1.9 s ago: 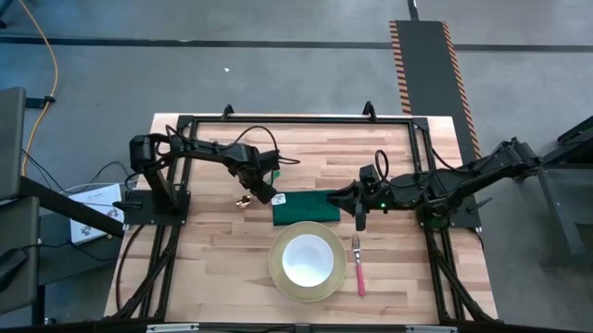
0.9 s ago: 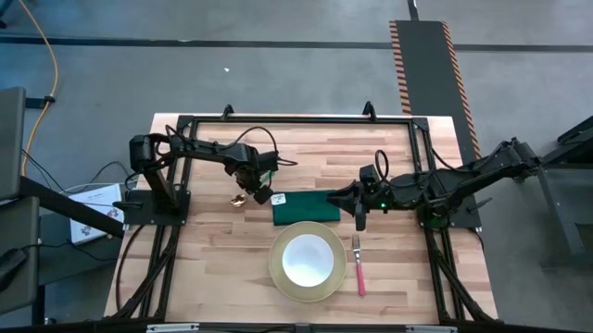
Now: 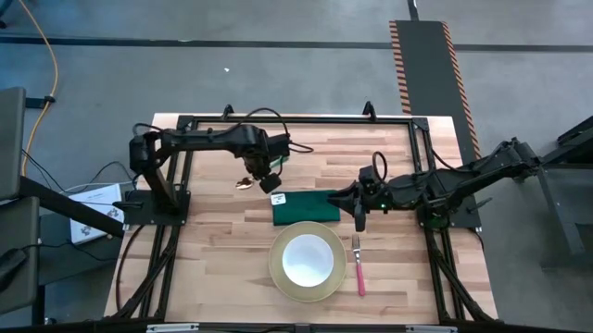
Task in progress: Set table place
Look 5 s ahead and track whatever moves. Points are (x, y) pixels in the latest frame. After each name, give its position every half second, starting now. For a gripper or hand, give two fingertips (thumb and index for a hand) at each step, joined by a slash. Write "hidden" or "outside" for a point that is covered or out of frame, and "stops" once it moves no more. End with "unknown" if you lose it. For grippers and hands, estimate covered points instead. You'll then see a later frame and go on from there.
gold spoon with green handle: (262, 173) (275, 187) (292, 216) (307, 232) (314, 239) (319, 243) (320, 246) (321, 251) (321, 251) stops
robot's left gripper: (260, 174)/(261, 175) (273, 189)/(273, 190) (293, 219)/(294, 220) (307, 234)/(307, 235) (316, 243)/(316, 244) (317, 245)/(317, 246) (318, 247)/(318, 248) (318, 252)/(318, 253) stops
robot's right gripper: (327, 200)/(327, 196) (351, 175)/(352, 172) (367, 165)/(368, 162) stops

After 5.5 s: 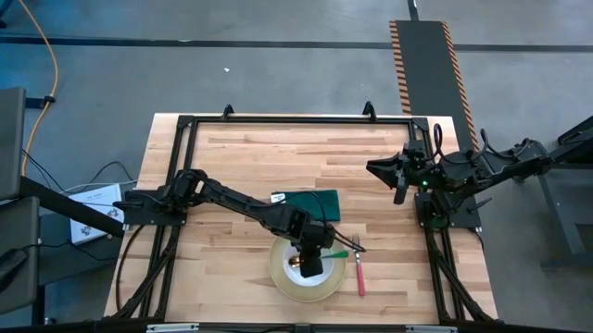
robot's left gripper: (317, 252)/(318, 255) (332, 212)/(332, 215) (288, 152)/(289, 155) (222, 135)/(221, 139) (223, 170)/(222, 173) (212, 172)/(211, 174) (212, 172)/(212, 175) (219, 181)/(218, 183) (223, 193)/(222, 195) (230, 199)/(229, 201) (234, 203)/(233, 206)
robot's right gripper: (366, 166)/(367, 163) (372, 167)/(372, 163) (404, 154)/(403, 151) (423, 144)/(421, 141) (439, 130)/(437, 127) (457, 119)/(455, 116) (470, 120)/(467, 117) (438, 154)/(435, 150) (412, 187)/(409, 183) (401, 195)/(397, 192) (387, 206)/(384, 203)

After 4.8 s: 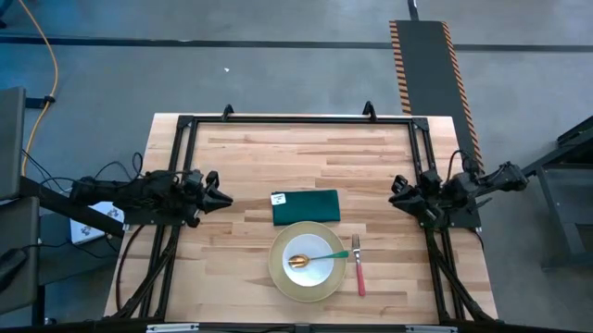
human hand: outside outside outside outside outside outside (0, 282)/(8, 276) (4, 263)/(21, 264) (5, 256)/(24, 258) stops
robot's right gripper: (393, 203)/(389, 200) (381, 211)/(379, 208) stops

